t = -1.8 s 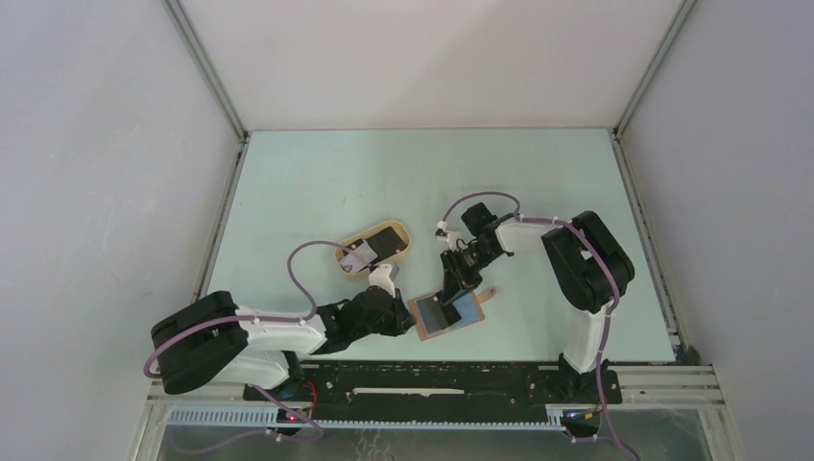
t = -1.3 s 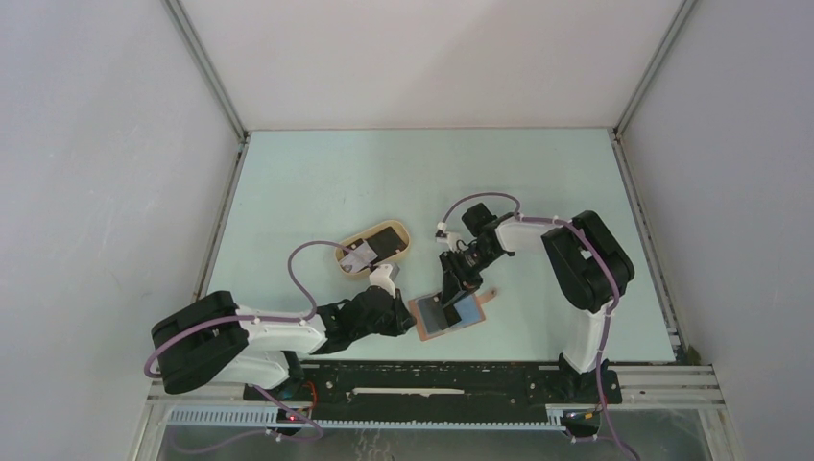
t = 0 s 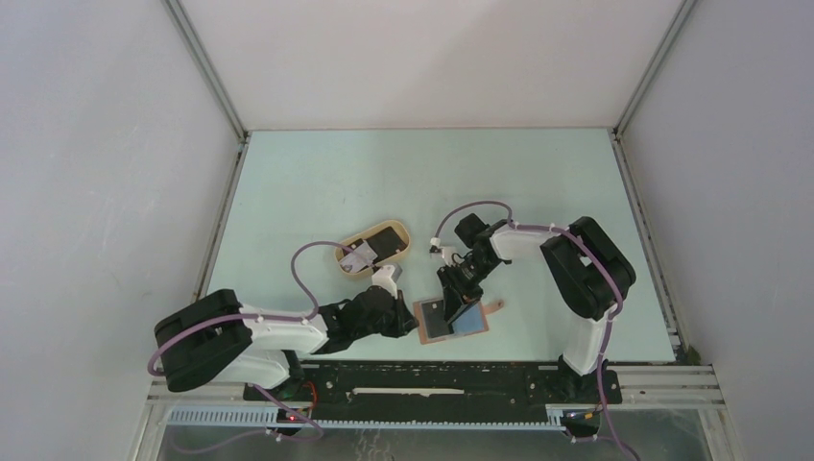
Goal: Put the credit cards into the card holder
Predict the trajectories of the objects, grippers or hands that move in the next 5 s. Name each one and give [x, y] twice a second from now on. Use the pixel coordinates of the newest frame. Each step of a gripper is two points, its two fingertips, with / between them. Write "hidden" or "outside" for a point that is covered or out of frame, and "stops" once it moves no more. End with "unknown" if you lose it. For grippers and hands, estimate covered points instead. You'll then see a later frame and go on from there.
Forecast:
robot's left gripper: [418, 322]/[418, 322] [420, 322]/[420, 322] [424, 313]/[424, 313] [421, 317]/[421, 317] [426, 321]/[426, 321] [415, 321]/[415, 321] [388, 280]/[398, 282] [357, 255]/[375, 253] [360, 234]/[379, 229] [335, 237]/[356, 230] [322, 270]/[345, 259]
robot's right gripper: [444, 321]/[449, 320] [444, 325]/[451, 322] [448, 309]/[453, 303] [447, 314]/[452, 310] [444, 318]/[449, 313] [449, 304]/[454, 297] [463, 267]/[467, 257] [450, 246]/[452, 230] [447, 253]/[450, 241] [396, 229]/[403, 221] [362, 234]/[373, 229]

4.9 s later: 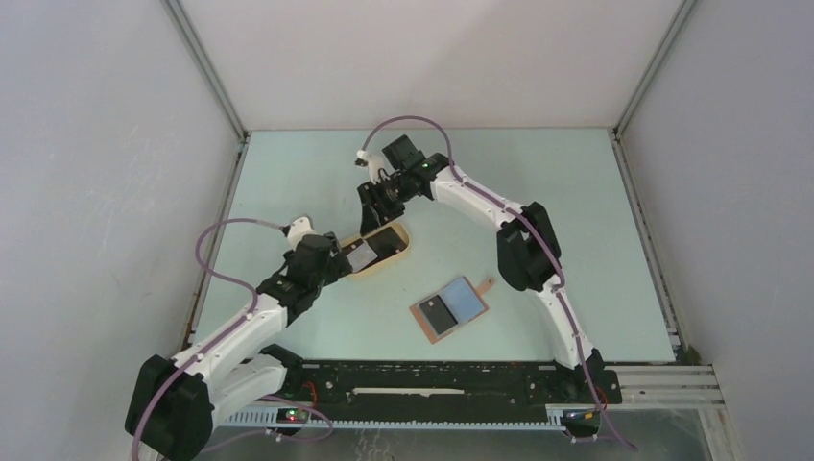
robot's right gripper: [363, 233]/[373, 227] [362, 243]/[374, 239] [361, 249]/[373, 245] [361, 253]/[372, 249] [360, 253]/[370, 251] [358, 253]/[367, 252] [357, 255]/[363, 255] [351, 253]/[356, 254] [354, 252]/[361, 252] stops

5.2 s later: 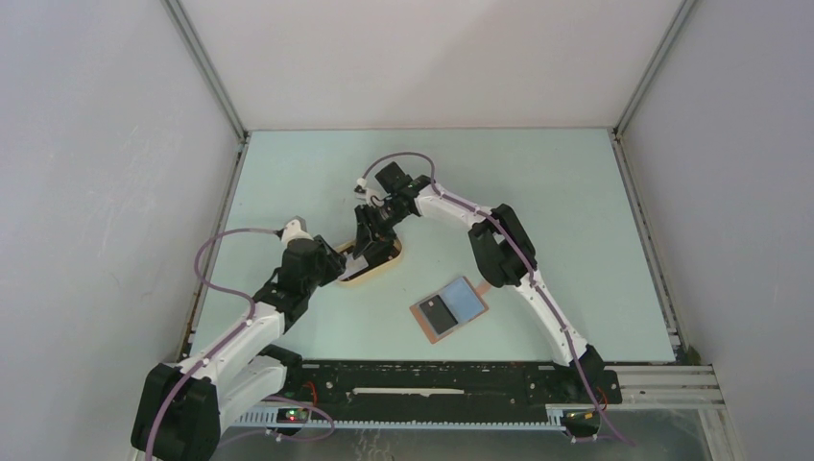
silver-white credit card: [352, 265] [352, 264] [352, 263] [359, 261] [375, 259] [402, 282] [433, 313] [447, 327] stops
robot's left gripper: [334, 262]/[343, 258] [334, 264]/[342, 259] [334, 264]/[342, 259] [331, 261]/[340, 256] [347, 254]/[359, 252] [371, 262]/[381, 269] [414, 304]/[428, 317] [427, 310]/[435, 321] [434, 317]/[438, 324] stops
robot's right gripper: [355, 257]/[363, 258] [353, 257]/[359, 259] [359, 259]/[359, 259] [364, 248]/[364, 248] [381, 244]/[381, 244] [437, 281]/[437, 281] [454, 310]/[454, 310] stops

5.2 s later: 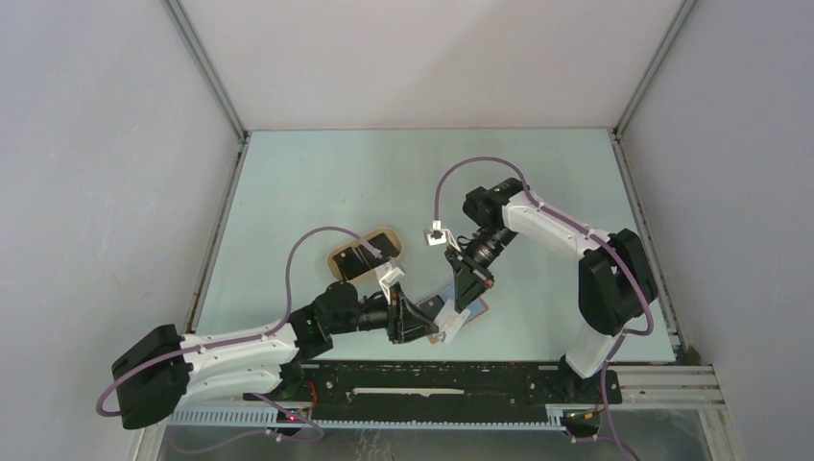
silver-white credit card: [450, 322] [450, 321] [445, 320] [436, 317] [433, 312] [436, 317] [439, 323] [444, 322] [442, 322] [442, 319] [442, 315]
robot's right gripper: [457, 310]/[457, 310] [458, 309]/[458, 309] [460, 305]/[459, 302] [470, 291]/[469, 286] [466, 278]/[468, 274] [469, 276]/[471, 273] [470, 276]/[473, 273] [471, 280]/[474, 277] [470, 286]/[473, 284] stops

